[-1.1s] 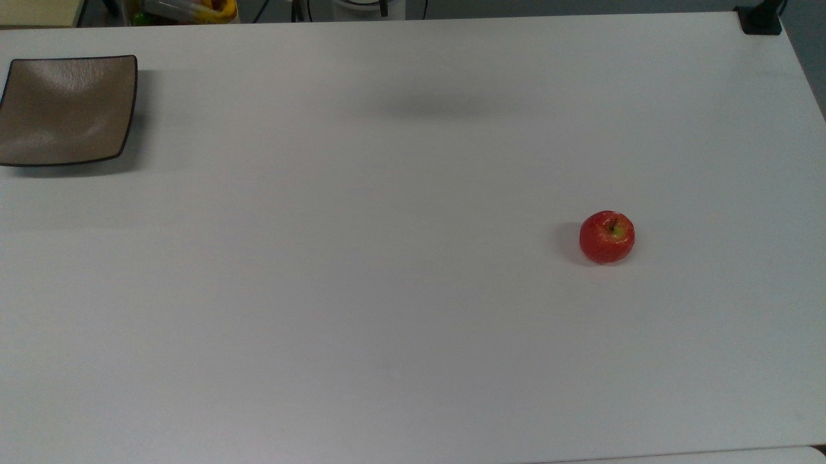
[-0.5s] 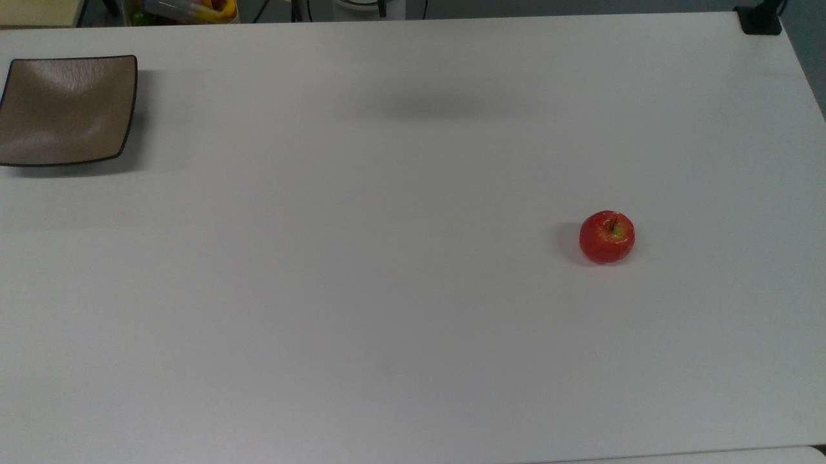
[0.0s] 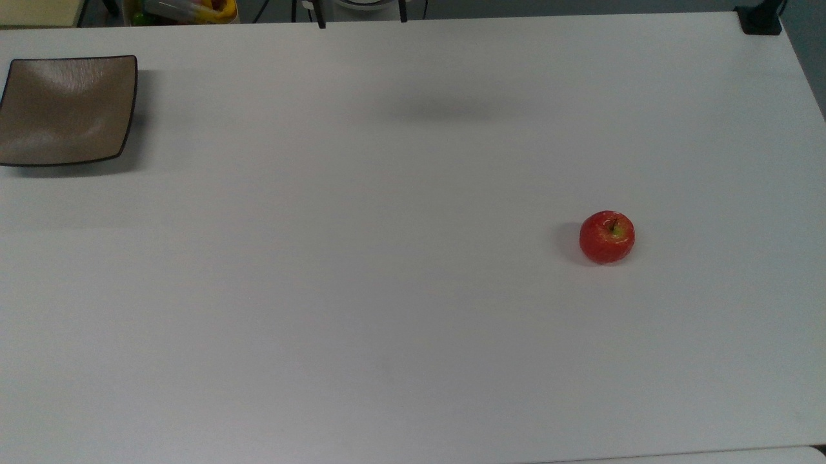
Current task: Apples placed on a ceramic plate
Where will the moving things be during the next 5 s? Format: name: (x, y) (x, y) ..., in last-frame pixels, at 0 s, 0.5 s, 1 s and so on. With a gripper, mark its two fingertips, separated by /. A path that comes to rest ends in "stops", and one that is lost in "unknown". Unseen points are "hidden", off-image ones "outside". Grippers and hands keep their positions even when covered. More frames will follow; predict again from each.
red apple: (607, 237) (607, 237) (607, 237) (607, 237) (607, 237) (607, 237) (607, 238) (615, 232) (609, 175) (540, 62) (422, 9)
gripper: (326, 23)/(400, 18) (429, 51)/(505, 45) (547, 117)/(620, 114) (571, 190)/(637, 186) (579, 228)/(639, 223) (587, 236)/(644, 229) (588, 245)/(632, 240) (591, 243)/(635, 239) (593, 187)/(644, 183) (519, 63)/(580, 61) outside

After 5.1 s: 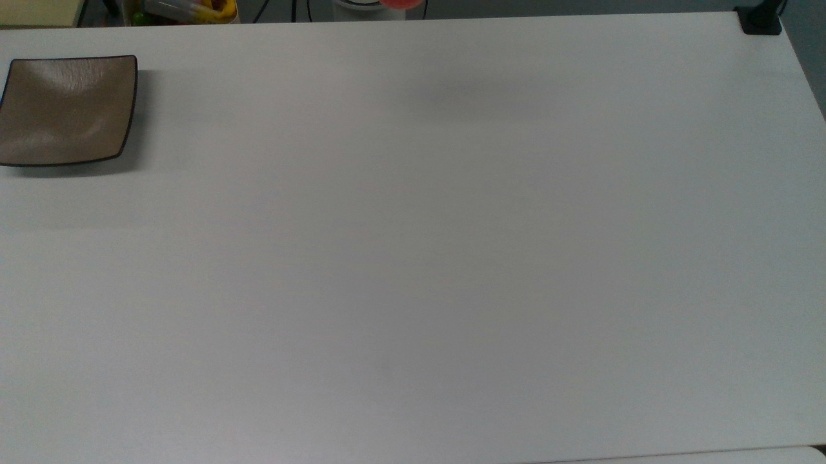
red apple: (401, 3) hidden (123, 11) (75, 69) (69, 99) (65, 113) stops
gripper: outside outside (97, 18)/(150, 8) (49, 80)/(96, 73) (43, 104)/(88, 99) (42, 120)/(90, 117) (18, 98)/(81, 95) outside outside outside (303, 51)/(374, 42)

